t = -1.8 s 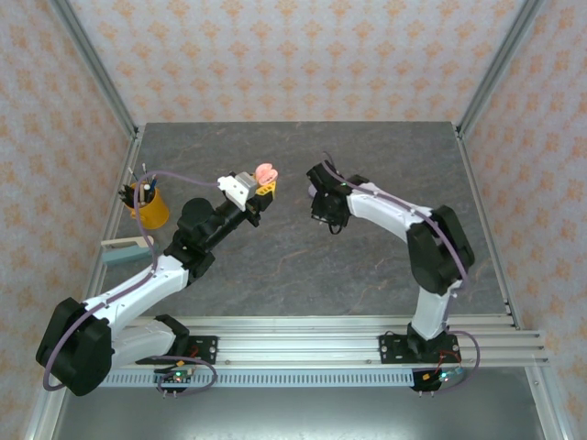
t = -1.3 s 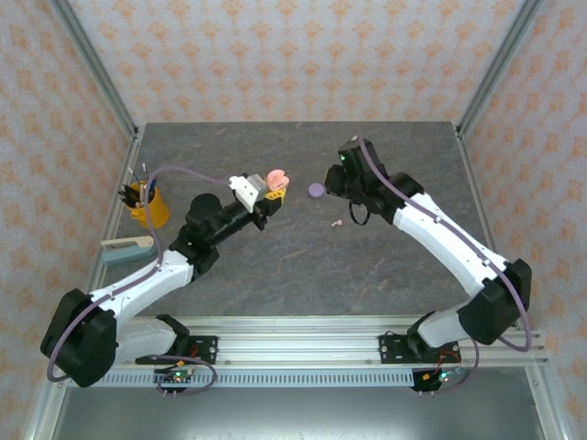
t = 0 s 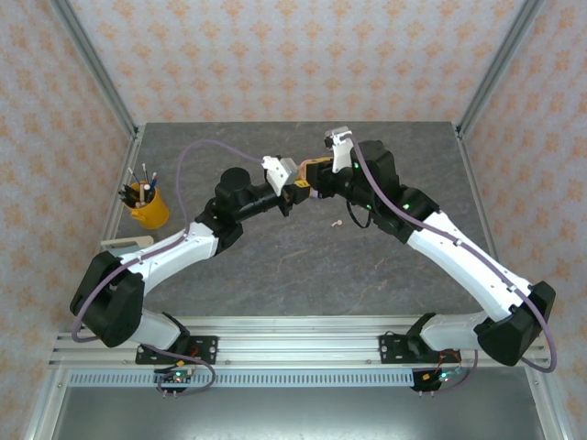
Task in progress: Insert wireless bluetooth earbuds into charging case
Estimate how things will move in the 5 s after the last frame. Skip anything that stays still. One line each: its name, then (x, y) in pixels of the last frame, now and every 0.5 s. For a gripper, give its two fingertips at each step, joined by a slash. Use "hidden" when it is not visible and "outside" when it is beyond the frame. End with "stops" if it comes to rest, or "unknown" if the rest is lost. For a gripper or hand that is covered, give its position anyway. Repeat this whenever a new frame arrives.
pink charging case: (309, 170) (309, 171) (310, 172) (310, 172) (310, 172) (310, 172) (310, 173) (310, 173) (310, 171) (297, 174) (289, 182)
pink earbud: hidden hidden hidden hidden hidden hidden hidden hidden (308, 177) (294, 178) (286, 186)
left gripper: (313, 181)/(304, 170) (314, 181)/(304, 171) (315, 183)/(305, 172) (315, 183)/(305, 172) (315, 183)/(305, 172) (315, 183)/(305, 172) (315, 184)/(305, 173) (315, 184)/(305, 173) (317, 182)/(305, 172) (303, 183)/(292, 174) (295, 192)/(283, 182)
right gripper: (306, 173)/(308, 169) (308, 174)/(310, 170) (309, 175)/(311, 170) (309, 175)/(311, 171) (308, 177)/(310, 171) (308, 177)/(310, 171) (305, 179)/(307, 173) (305, 178)/(306, 172) (312, 169)/(313, 164) (343, 186)/(347, 181) (339, 210)/(333, 201)

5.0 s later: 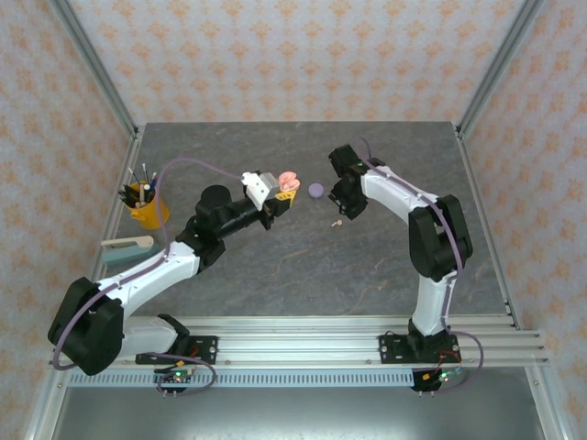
right gripper: (339, 210)/(333, 201) (340, 226)/(332, 218) (339, 225)/(335, 220) (341, 225)/(336, 223) (344, 226)/(338, 225) (347, 221)/(336, 220) (348, 221)/(335, 219) (348, 226)/(334, 224) (347, 227)/(335, 226) stops

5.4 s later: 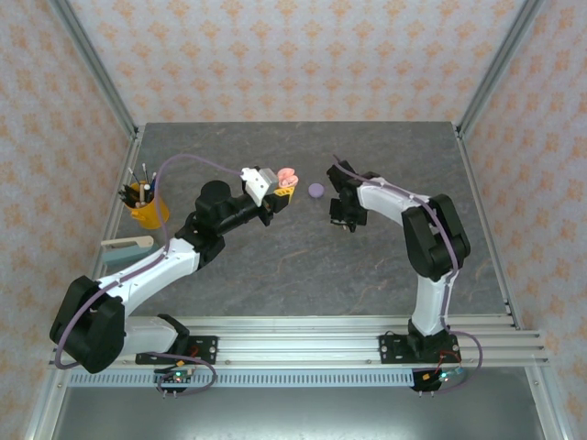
pink charging case: (287, 179) (287, 179) (294, 178) (311, 171) (326, 162) (330, 158) (330, 157) (330, 157) (330, 159) stops
pink earbud: (284, 182) (284, 183) (292, 182) (309, 174) (323, 166) (326, 162) (327, 161) (327, 161) (327, 164) hidden (330, 167)
pink earbud: (345, 226) hidden hidden hidden (336, 159) (334, 159) (332, 159) (331, 160) hidden hidden (338, 166)
left gripper: (293, 188)/(282, 179) (293, 188)/(282, 179) (300, 187)/(289, 178) (317, 180)/(307, 171) (331, 172)/(321, 162) (336, 168)/(325, 158) (336, 167)/(326, 157) (336, 168)/(326, 157) (335, 170)/(326, 159) stops
right gripper: (347, 225)/(342, 225) (342, 207)/(338, 205) (341, 176)/(342, 171) (340, 160)/(342, 154) (338, 157)/(340, 151) (335, 158)/(337, 152) (333, 160)/(335, 154) (331, 161)/(333, 156) (328, 164)/(330, 159) (323, 162)/(325, 157) (329, 140)/(331, 134)

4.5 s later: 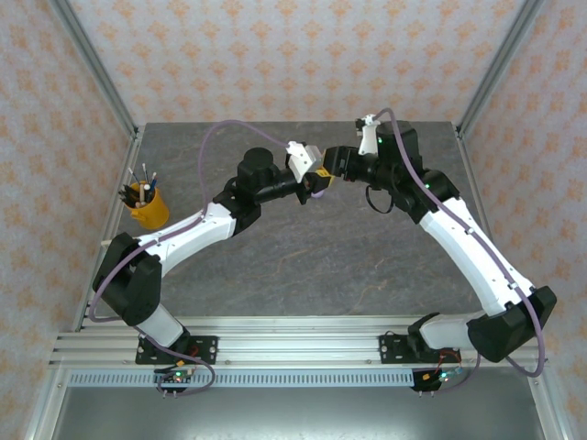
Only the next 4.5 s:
pink charging case: (331, 161) (332, 163) (333, 168) (332, 175) (324, 203) (315, 233) stops
left gripper: (336, 171)/(326, 161) (337, 173)/(327, 163) (338, 177)/(327, 166) (337, 182)/(327, 171) (327, 211)/(321, 198) (322, 237)/(306, 229) (306, 231)/(270, 229) (250, 220)/(206, 215) (223, 212)/(177, 209) (217, 206)/(172, 207)
right gripper: (323, 162)/(325, 157) (329, 140)/(331, 134) (333, 144)/(335, 139) (341, 169)/(343, 164) (359, 197)/(360, 192) (359, 205)/(360, 201) (378, 209)/(371, 202) (428, 219)/(399, 206) (446, 221)/(405, 206) (444, 217)/(398, 202)

